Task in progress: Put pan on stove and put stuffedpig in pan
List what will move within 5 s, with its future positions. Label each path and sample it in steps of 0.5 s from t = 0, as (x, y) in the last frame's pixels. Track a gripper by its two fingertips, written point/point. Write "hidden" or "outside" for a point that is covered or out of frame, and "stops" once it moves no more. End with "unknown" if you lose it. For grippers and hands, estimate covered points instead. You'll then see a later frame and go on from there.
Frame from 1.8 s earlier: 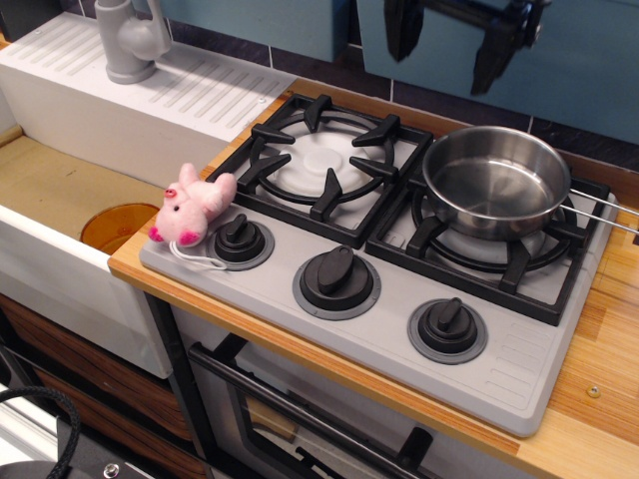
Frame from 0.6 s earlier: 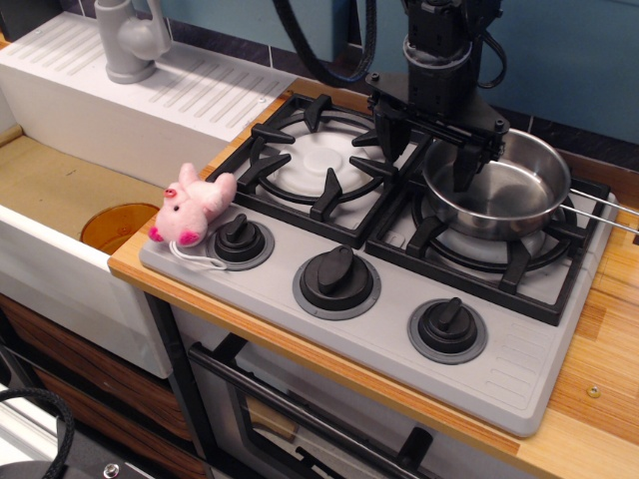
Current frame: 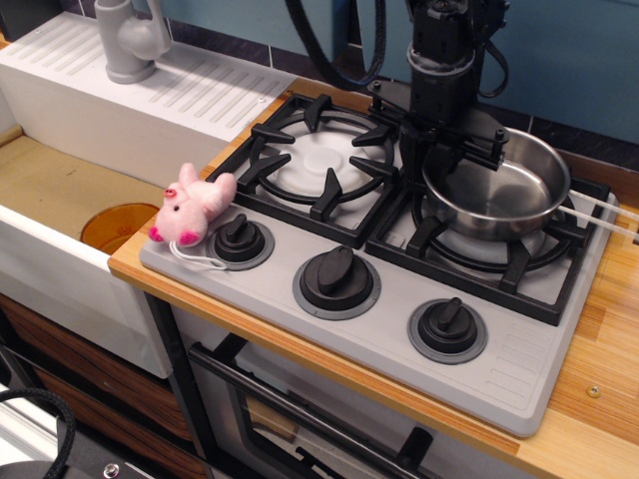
small steel pan: (498, 185) (493, 187) (463, 142) (406, 88) (352, 68) (325, 97) (310, 120) stops
black robot gripper: (413, 180)/(437, 187) (415, 169)/(430, 177) (389, 116)/(404, 124) (338, 61)/(352, 68) (289, 43)/(303, 50) (264, 73)/(278, 80) (251, 89)/(276, 104) (245, 62)/(287, 88) (242, 46)/(293, 79) (221, 52)/(275, 88) (172, 84)/(230, 125)

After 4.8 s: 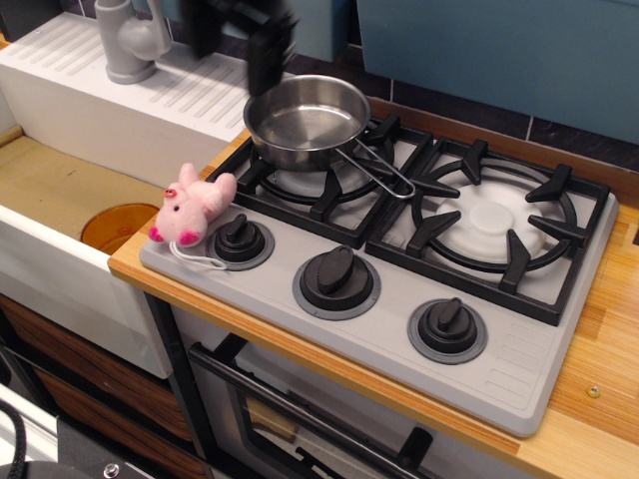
pink stuffed pig: (193, 206) (193, 206) (193, 207) (194, 208) (195, 209) (186, 175) (179, 79) (236, 35) (279, 61) (310, 115) (308, 114)
black robot gripper: (200, 58)/(258, 96) (147, 117)/(202, 158) (156, 147)/(205, 182) (165, 177)/(208, 207) (175, 208)/(211, 231) (166, 176)/(199, 200) (155, 84)/(189, 108) (220, 42)/(246, 64) (249, 39)/(283, 65) (246, 29)/(302, 68) (264, 27)/(322, 60)

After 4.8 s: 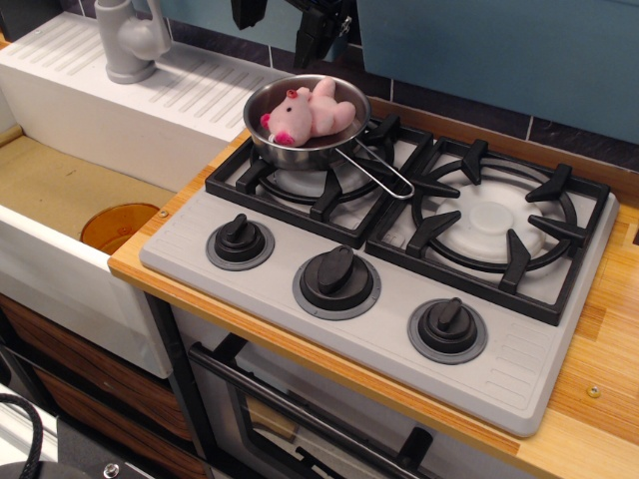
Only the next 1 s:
black robot gripper: (245, 28)/(302, 67) (284, 27)/(344, 55) (293, 33)/(354, 58)

